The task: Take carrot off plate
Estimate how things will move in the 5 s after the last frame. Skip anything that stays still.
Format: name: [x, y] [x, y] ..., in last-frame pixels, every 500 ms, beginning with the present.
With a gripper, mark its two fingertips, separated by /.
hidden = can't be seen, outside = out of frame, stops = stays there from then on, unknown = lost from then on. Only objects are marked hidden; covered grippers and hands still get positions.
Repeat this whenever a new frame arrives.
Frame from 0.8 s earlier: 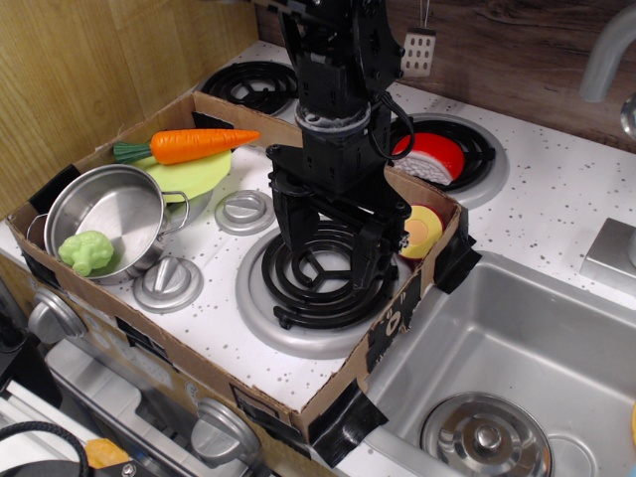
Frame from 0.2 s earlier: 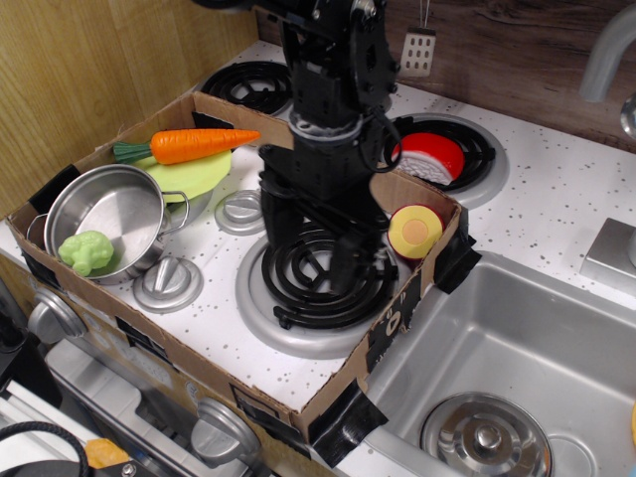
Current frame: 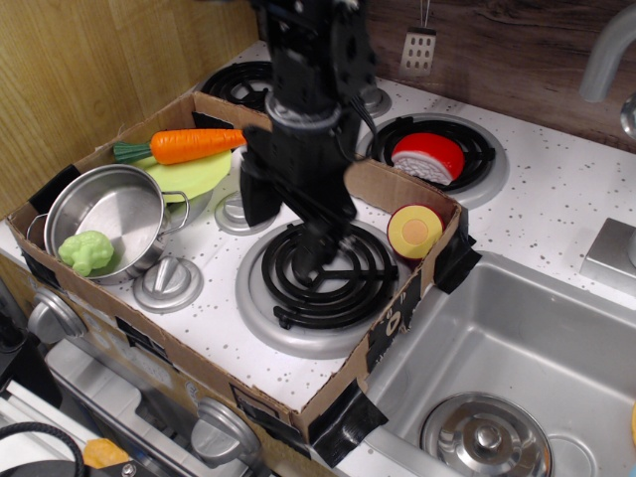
orange toy carrot: [186, 145] [186, 145] [186, 145] [186, 145] [186, 145] [185, 143] [179, 146] [183, 108] [188, 111] [215, 168] [235, 226]
black robot gripper: [255, 222]/[306, 276] [209, 143]/[238, 193] [199, 107]/[209, 148] [192, 109]/[193, 147] [186, 121]/[185, 160] [187, 130]/[187, 161] [183, 135]/[183, 164] [191, 100]/[191, 127] [190, 103]/[204, 132] [204, 158]/[236, 188] [210, 216]/[259, 245]

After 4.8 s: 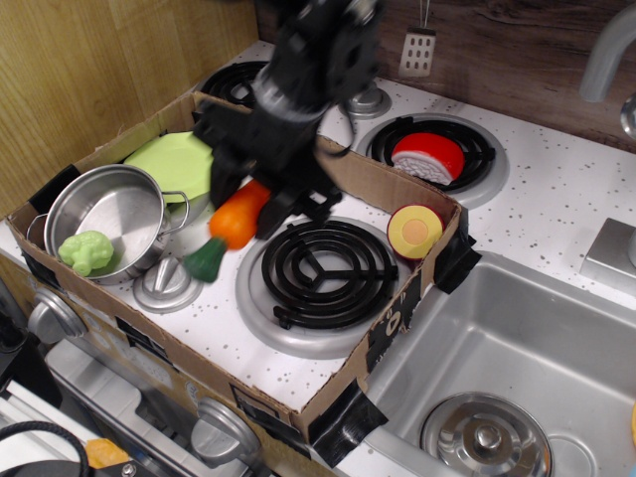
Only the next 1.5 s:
orange toy carrot: [240, 217] [227, 239] [213, 261] [200, 284]
black robot gripper: [219, 205]/[264, 236] [198, 232]/[252, 259] [176, 259]/[239, 283] [155, 286]/[227, 306]

